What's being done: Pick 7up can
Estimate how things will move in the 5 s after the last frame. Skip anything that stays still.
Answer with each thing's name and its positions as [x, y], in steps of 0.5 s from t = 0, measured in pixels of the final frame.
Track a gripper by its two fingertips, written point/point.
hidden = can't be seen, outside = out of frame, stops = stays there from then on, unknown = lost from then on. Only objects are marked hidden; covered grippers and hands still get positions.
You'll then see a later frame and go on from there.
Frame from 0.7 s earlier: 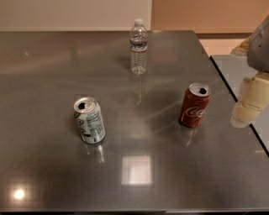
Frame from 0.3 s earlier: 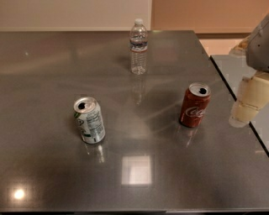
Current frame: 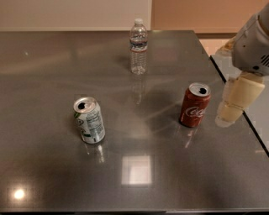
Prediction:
silver and green 7up can: [90, 121] [90, 121] [90, 121] [90, 121] [90, 121] [90, 121] [90, 121] [90, 121] [91, 117] [95, 108] [105, 90]
robot gripper: [221, 123]/[218, 52] [189, 126]/[190, 58] [157, 129]/[162, 65] [129, 133]/[138, 72] [109, 137]/[122, 78] [94, 139]/[109, 81] [84, 140]/[98, 86] [78, 134]/[87, 97] [78, 123]/[83, 102] [81, 113]/[86, 94] [91, 93]/[95, 75]

